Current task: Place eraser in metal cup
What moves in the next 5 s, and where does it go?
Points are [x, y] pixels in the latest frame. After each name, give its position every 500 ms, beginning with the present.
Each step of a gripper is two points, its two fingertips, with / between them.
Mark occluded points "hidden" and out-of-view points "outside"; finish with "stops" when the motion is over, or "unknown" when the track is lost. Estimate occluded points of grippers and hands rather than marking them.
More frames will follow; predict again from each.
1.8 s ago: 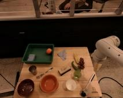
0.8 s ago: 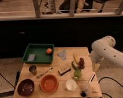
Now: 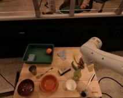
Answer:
robot's right gripper: [91, 71]/[83, 58] [88, 71]/[78, 59] [86, 71]/[75, 60] [83, 70]/[71, 60] [80, 69]/[69, 60] [78, 68]/[67, 60] [77, 68]/[65, 61] [75, 68]/[64, 62] [74, 68]/[63, 63] [73, 69]/[62, 64] [73, 70]/[61, 64]

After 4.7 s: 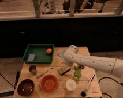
robot's right gripper: [73, 70]/[61, 64] [72, 70]/[61, 65] [71, 71]/[60, 65] [71, 72]/[60, 66] [70, 73]/[60, 66] [70, 73]/[60, 66] [70, 73]/[60, 65] [70, 73]/[61, 66] [68, 72]/[62, 67] [67, 70]/[66, 69] [66, 68]/[65, 68]

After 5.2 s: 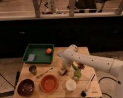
wooden eraser with black felt: [64, 70] [61, 68] [57, 67] [53, 66] [49, 65] [45, 66] [42, 66] [41, 67] [39, 68] [39, 68] [38, 68]
robot's right gripper: [65, 68]/[64, 67] [63, 67]/[62, 66] [58, 65]/[57, 65] [53, 64]/[52, 63] [50, 63]/[49, 63] [47, 63]/[46, 63] [44, 64]/[43, 63] [42, 64]/[41, 64] [40, 65]/[39, 65] [39, 65]/[38, 65] [39, 65]/[38, 65]

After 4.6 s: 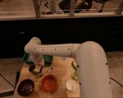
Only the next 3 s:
wooden eraser with black felt: [38, 68] [38, 68] [37, 67] [37, 67] [36, 67] stops
robot's right gripper: [39, 66]/[38, 65] [39, 65]/[38, 65] [38, 65]/[37, 65] [37, 65]/[36, 65] [37, 65]/[36, 65] stops

